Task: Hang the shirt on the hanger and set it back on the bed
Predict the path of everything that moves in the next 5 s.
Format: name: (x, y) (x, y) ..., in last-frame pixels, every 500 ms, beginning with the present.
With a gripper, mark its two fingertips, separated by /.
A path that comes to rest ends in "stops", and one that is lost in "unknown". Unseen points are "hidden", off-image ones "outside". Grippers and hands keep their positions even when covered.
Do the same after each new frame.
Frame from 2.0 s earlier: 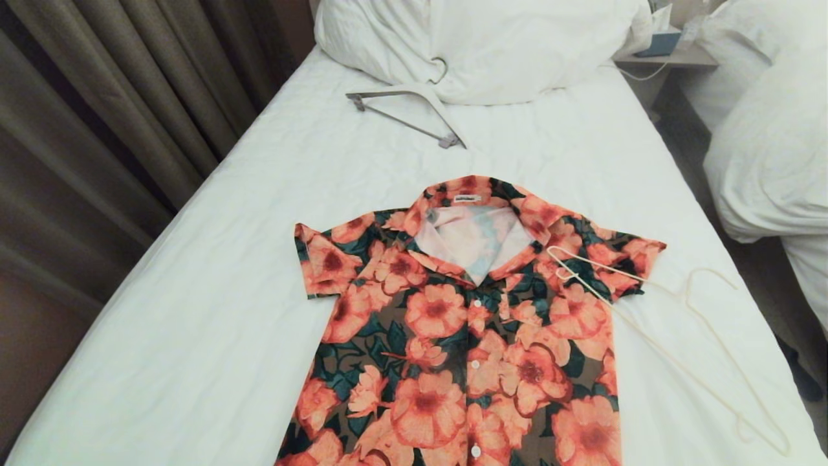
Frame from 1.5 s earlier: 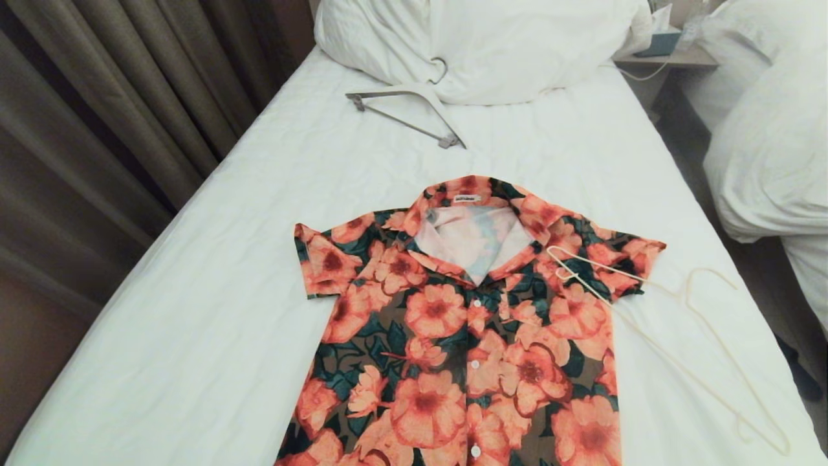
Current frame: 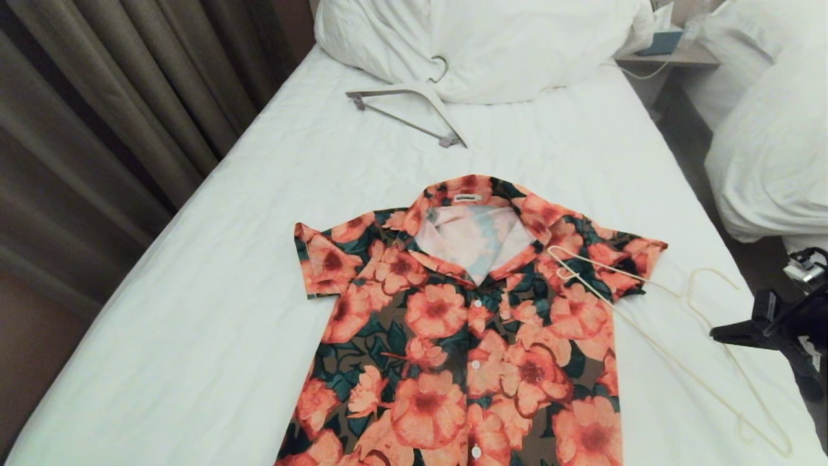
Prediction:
thin cream wire hanger: (677, 333) (677, 333) (677, 333) (677, 333) (676, 333) (675, 333) (672, 329) (673, 323) (673, 300) (675, 273) (668, 273)
robot's right gripper: (705, 330)/(706, 330) (716, 325)/(738, 346) (717, 306)/(732, 333) (707, 320)/(708, 342) (710, 313)/(696, 334) (695, 315)/(674, 330) (677, 315)/(659, 326) (666, 320)/(665, 320) (666, 298)/(666, 298) (668, 278)/(667, 276) (661, 282)/(661, 280)

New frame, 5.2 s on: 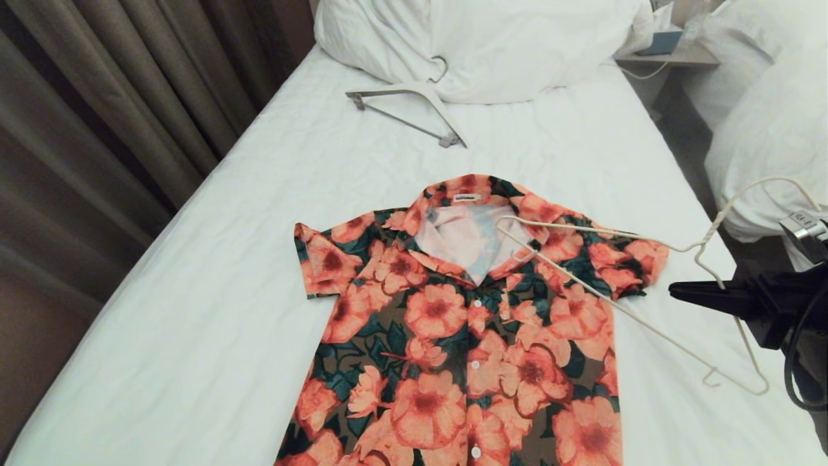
thin cream wire hanger: (665, 276) (652, 289) (665, 272) (665, 263) (665, 253) (665, 245) (671, 246) (669, 250) (667, 251) (664, 254) (660, 254)
robot's left gripper: outside outside outside (109, 414)/(111, 415) (298, 297)/(299, 297) (379, 251)/(380, 251) (372, 247)/(397, 242) (384, 245)/(418, 235) (397, 242)/(434, 230) (408, 236)/(448, 225) (411, 235)/(451, 224)
robot's right gripper: (663, 287)/(662, 285) (653, 303)/(653, 301) (665, 285)/(664, 282) (667, 271)/(667, 269) (665, 262)/(664, 260) (668, 256)/(668, 253) (672, 256)/(672, 254) (668, 260)/(668, 257) (666, 260)/(665, 258) stops

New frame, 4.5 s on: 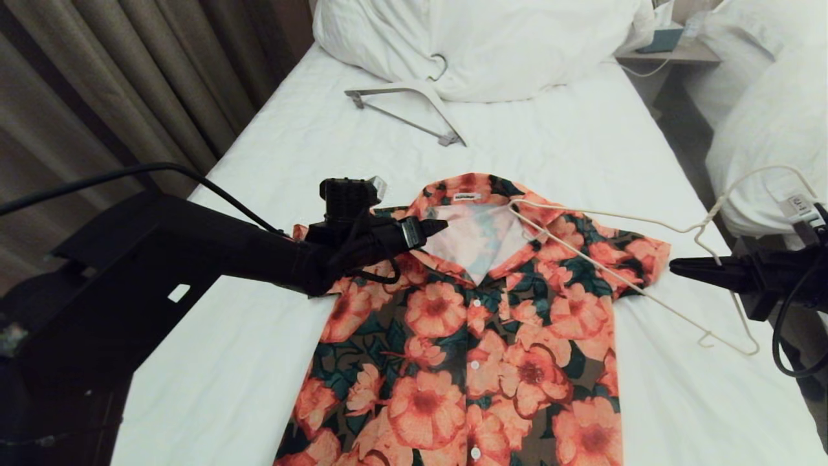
thin cream wire hanger: (664, 254) (660, 254) (659, 254) (657, 255) (651, 257) (643, 257) (624, 250) (604, 243) (585, 241) (570, 237) (556, 234)
robot's left gripper: (407, 237)/(447, 225) (411, 234)/(451, 223) (417, 233)/(442, 226) (422, 228)/(423, 227) (419, 209)/(421, 209) (437, 186)/(439, 185) (450, 174)/(454, 174) (452, 178)/(456, 178) (472, 172)/(476, 172) (562, 194)/(567, 195) (660, 232)/(666, 234)
robot's right gripper: (663, 263)/(663, 261) (660, 264)/(660, 262) (658, 263)/(658, 261) (659, 264)/(658, 262) (657, 271)/(656, 269) (646, 272)/(645, 270) (610, 275)/(609, 273) (605, 261)/(604, 259) (588, 258)/(587, 256) (571, 259)/(569, 256) (553, 252)/(552, 250)

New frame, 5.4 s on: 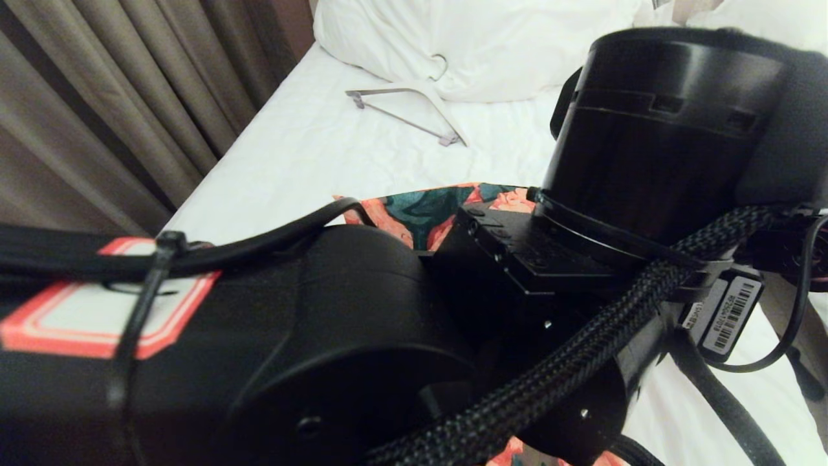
floral short-sleeved shirt: (466, 328) (465, 325) (462, 325) (459, 326) (442, 331) (425, 349) (437, 360) (442, 362) (445, 365) stops
thin cream wire hanger: (550, 232) (542, 228) (528, 227) (512, 227) (462, 242) (422, 282) (432, 298) (437, 301) (446, 308) (454, 308) (459, 307)
robot's left gripper: (656, 254)/(662, 256) (572, 295)/(638, 333) (481, 332)/(556, 396) (366, 312)/(403, 342) (229, 244)/(230, 245) (211, 225)/(246, 246) (258, 227)/(320, 286) (316, 248)/(378, 322) (346, 256)/(406, 337) (382, 266)/(440, 356) (407, 258)/(467, 344)
robot's right gripper: (550, 254)/(548, 252) (558, 252)/(556, 250) (556, 244)/(554, 242) (523, 250)/(521, 247) (475, 277)/(473, 274) (437, 323)/(436, 319) (440, 342)/(439, 339) (448, 349)/(447, 345) (462, 361)/(460, 356) (464, 355)/(462, 350) (468, 351)/(466, 347)

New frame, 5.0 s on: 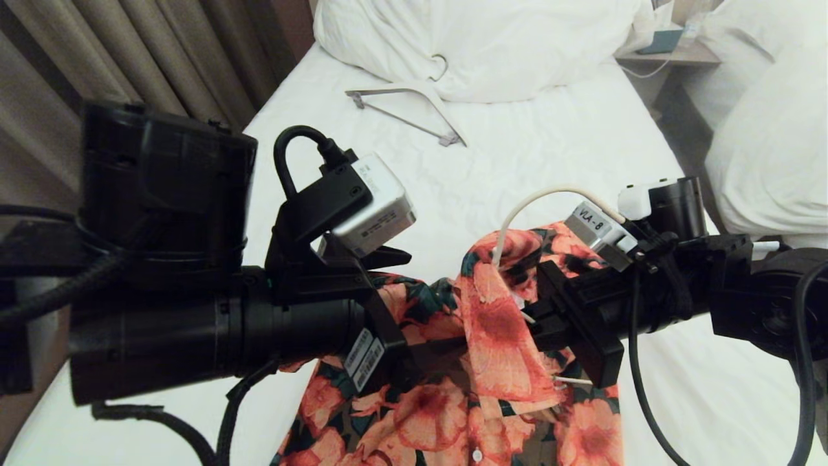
floral short-sleeved shirt: (449, 365) (448, 366) (437, 373) (427, 370) (415, 368) (408, 359) (405, 339) (402, 336) (391, 333) stops
thin cream wire hanger: (459, 307) (459, 306) (450, 317) (437, 313) (410, 298) (394, 269) (374, 215) (364, 204) (343, 197) stops
robot's left gripper: (407, 258)/(467, 344) (421, 282)/(447, 319) (427, 293)/(433, 302) (416, 287)/(423, 296) (409, 278)/(413, 282) (393, 264)/(397, 268) (381, 204)/(386, 207) (379, 190)/(383, 192) (356, 190)/(361, 192) stops
robot's right gripper: (468, 351)/(466, 347) (470, 350)/(468, 345) (474, 346)/(472, 341) (473, 345)/(470, 334) (486, 354)/(475, 298) (520, 210)/(541, 195) (585, 125)/(599, 139) (566, 188)/(567, 188) (528, 244)/(529, 244) (493, 279)/(523, 268) (448, 279)/(484, 256)

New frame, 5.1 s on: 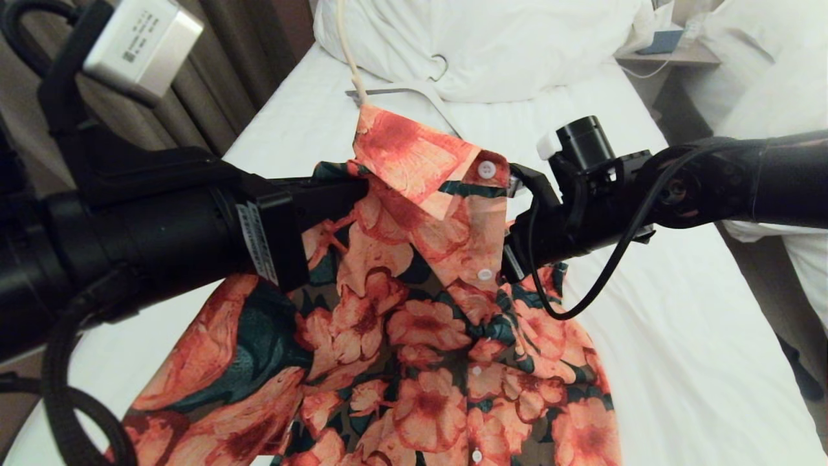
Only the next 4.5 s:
floral short-sleeved shirt: (389, 331) (389, 330) (388, 329) (388, 329) (386, 329) (389, 330) (404, 332) (405, 333) stops
thin cream wire hanger: (340, 194) (339, 191) (338, 190) (336, 190) (338, 189) (350, 191) (365, 199) (371, 205) (377, 212) (383, 218)
robot's left gripper: (357, 185)/(362, 186) (355, 181)/(360, 183) (354, 180)/(358, 182) (354, 181)/(359, 182) (350, 176)/(354, 178) (361, 180)/(365, 181) (381, 185)/(386, 187) (384, 171)/(389, 171) (391, 200)/(396, 201) (396, 207)/(401, 208)
robot's right gripper: (446, 280)/(483, 256) (433, 272)/(463, 252) (427, 280)/(457, 263) (425, 269)/(442, 262) (457, 257)/(458, 256) (491, 240)/(492, 240) (508, 229)/(509, 229) (505, 224)/(506, 224) (513, 211)/(513, 211) (516, 187)/(518, 187)

